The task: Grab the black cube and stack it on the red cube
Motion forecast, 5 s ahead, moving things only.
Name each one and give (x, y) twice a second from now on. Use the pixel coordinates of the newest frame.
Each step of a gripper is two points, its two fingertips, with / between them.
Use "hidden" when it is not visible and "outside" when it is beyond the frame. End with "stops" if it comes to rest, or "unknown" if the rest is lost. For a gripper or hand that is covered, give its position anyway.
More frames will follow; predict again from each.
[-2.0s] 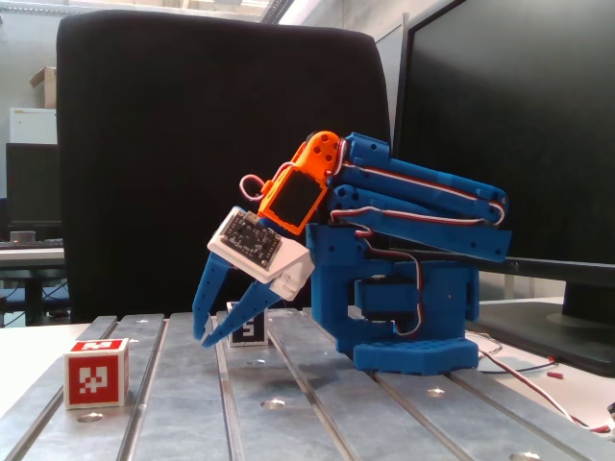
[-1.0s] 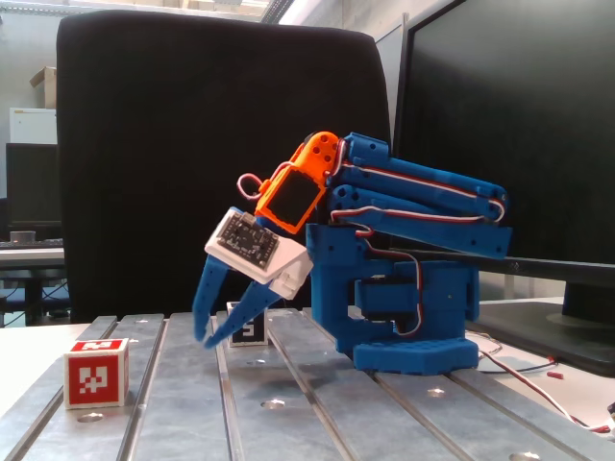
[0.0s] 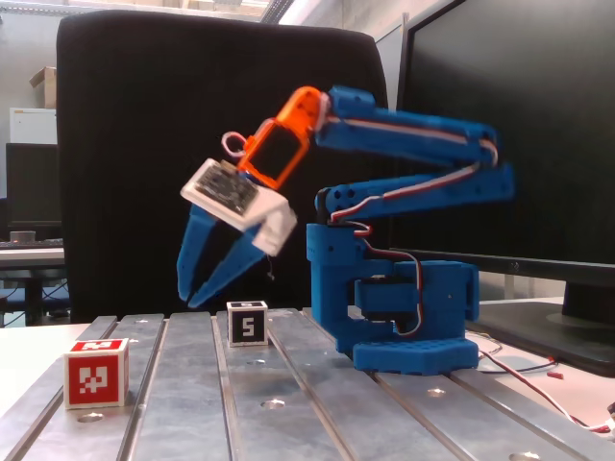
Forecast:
gripper: (167, 288)/(167, 288) (167, 269)/(167, 269) (172, 266)/(172, 266) (164, 259)/(164, 259) (179, 275)/(179, 275) (214, 288)/(214, 288) (238, 289)/(238, 289) (243, 294)/(210, 295) (243, 301)/(200, 304) (243, 311)/(199, 313) (245, 309)/(197, 312)

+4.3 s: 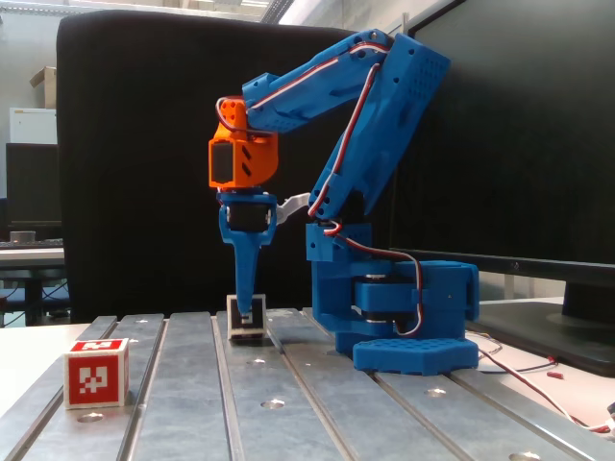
black cube: (246, 317) (245, 323) (245, 327) (245, 327) (245, 327) (245, 325) (244, 324) (238, 311) (224, 287) (204, 288) (184, 289)
gripper: (240, 306)/(198, 308) (244, 310)/(201, 312) (244, 307)/(185, 311) (241, 308)/(183, 310) (239, 316)/(180, 317) (240, 321)/(198, 322) (240, 321)/(205, 322) (240, 318)/(205, 319) (223, 287)/(188, 287) (203, 289)/(164, 286) (202, 293)/(162, 290)

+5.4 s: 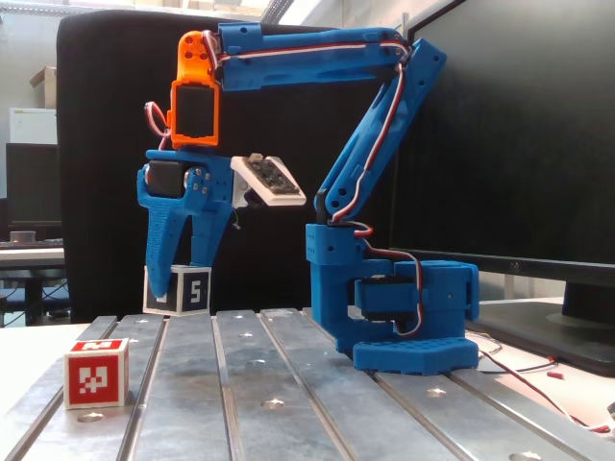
black cube: (177, 290) (166, 297) (139, 295) (112, 296) (100, 297) (102, 298) (100, 305) (98, 314) stops
gripper: (198, 296)/(168, 291) (182, 302)/(160, 294) (155, 304)/(149, 297) (123, 306)/(131, 297) (108, 307)/(125, 297) (109, 308)/(125, 298) (98, 310)/(115, 300) (105, 328)/(121, 316) (108, 327)/(128, 310) (130, 306)/(151, 288) (112, 275)/(130, 264)

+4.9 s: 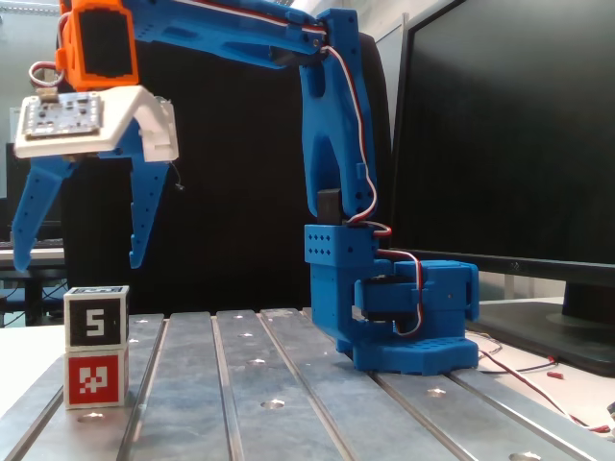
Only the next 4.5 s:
gripper: (112, 276)/(134, 264) (113, 243)/(116, 241) (138, 249)/(139, 249) (154, 257)/(154, 257) (169, 259)/(169, 259) (169, 259)/(169, 259) (180, 294)/(180, 294) (183, 308)/(183, 308) (190, 329)/(190, 329) (190, 329)/(190, 329)

